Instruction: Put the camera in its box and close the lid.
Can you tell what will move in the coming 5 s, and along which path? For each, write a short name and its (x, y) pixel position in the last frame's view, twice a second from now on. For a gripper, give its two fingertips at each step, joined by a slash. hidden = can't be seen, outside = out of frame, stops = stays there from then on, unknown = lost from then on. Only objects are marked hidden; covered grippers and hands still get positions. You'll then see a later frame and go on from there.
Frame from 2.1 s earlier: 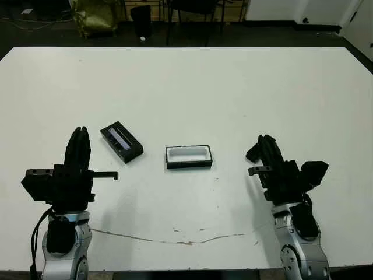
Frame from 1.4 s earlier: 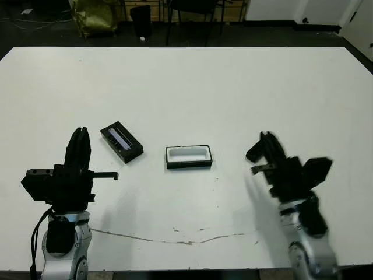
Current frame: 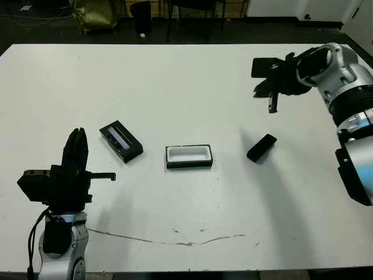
right gripper: (254, 97)/(254, 90) (251, 112)/(252, 106) (252, 123)/(253, 118) (255, 127)/(256, 122) (259, 133)/(260, 128) (263, 136)/(264, 131) (271, 139)/(271, 134) (275, 145)/(275, 140) (275, 151)/(274, 146) (275, 157)/(274, 151) (280, 150)/(278, 144)

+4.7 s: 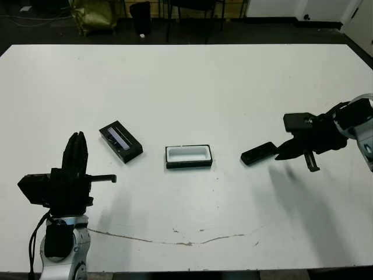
small black camera: (259, 153) (259, 153) (259, 153) (259, 153) (259, 153) (259, 153) (259, 154) (262, 157) (264, 164) (264, 167) (264, 168)
right gripper: (274, 159)/(273, 153) (284, 143)/(281, 137) (260, 109)/(261, 103) (252, 123)/(253, 117) (256, 133)/(256, 128) (259, 141)/(260, 135) (260, 143)/(260, 137) (261, 149)/(262, 143) (264, 157)/(263, 152) (268, 162)/(267, 157) (274, 165)/(272, 160)

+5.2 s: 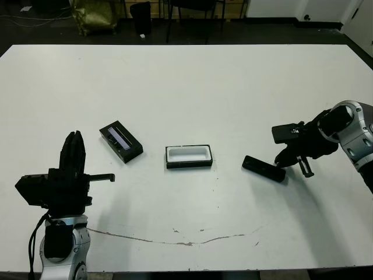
right gripper: (276, 167)/(274, 162) (279, 170)/(277, 164) (277, 171)/(275, 165) (277, 173)/(275, 167) (279, 172)/(277, 167) (281, 162)/(280, 156) (289, 130)/(290, 125) (297, 93)/(302, 88) (281, 138)/(291, 127) (271, 161)/(291, 129) (265, 175)/(288, 136)

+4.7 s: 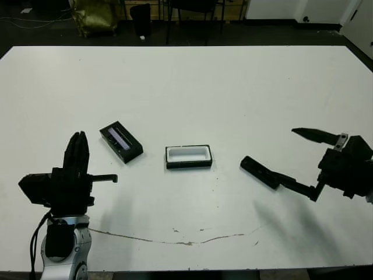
small black camera: (262, 172) (262, 172) (262, 172) (262, 172) (262, 172) (256, 173) (257, 169) (259, 141) (236, 125) (208, 113) (203, 123)
right gripper: (267, 171)/(291, 129) (263, 178)/(286, 141) (260, 185)/(280, 152) (262, 183)/(278, 158) (263, 180)/(276, 165) (260, 184)/(266, 171) (262, 180)/(266, 168) (263, 154)/(268, 142) (242, 137)/(246, 123) (216, 123)/(218, 107) (211, 132)/(212, 116)

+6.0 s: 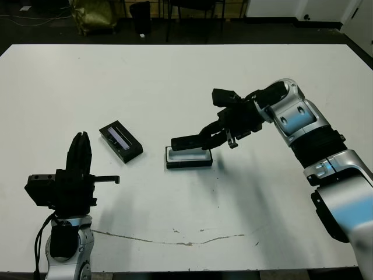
small black camera: (192, 142) (191, 145) (190, 149) (189, 151) stops
right gripper: (202, 149)/(199, 135) (201, 152)/(198, 138) (200, 155)/(196, 142) (200, 157)/(196, 144) (199, 157)/(196, 145) (197, 157)/(194, 145) (196, 159)/(192, 145) (196, 164)/(189, 141) (196, 169)/(185, 137) (193, 156)/(186, 117) (185, 117)/(195, 72)

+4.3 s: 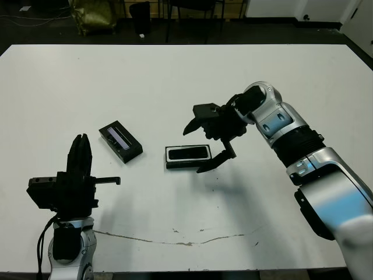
left gripper: (79, 135)/(85, 134) (79, 135)/(85, 134) (81, 135)/(87, 134) (82, 134)/(88, 133) (83, 134)/(88, 133) (83, 133)/(88, 133) (82, 133)/(88, 133) (82, 133)/(88, 132) (73, 95)/(80, 96) (81, 77)/(89, 78) (92, 93)/(99, 92)
right gripper: (196, 172)/(183, 135) (189, 133)/(191, 90) (192, 102)/(205, 71) (195, 104)/(206, 88) (192, 125)/(196, 117) (198, 125)/(201, 120) (211, 110)/(215, 105) (224, 95)/(230, 90) (262, 90)/(269, 87) (282, 103)/(288, 101) (281, 114)/(287, 113)

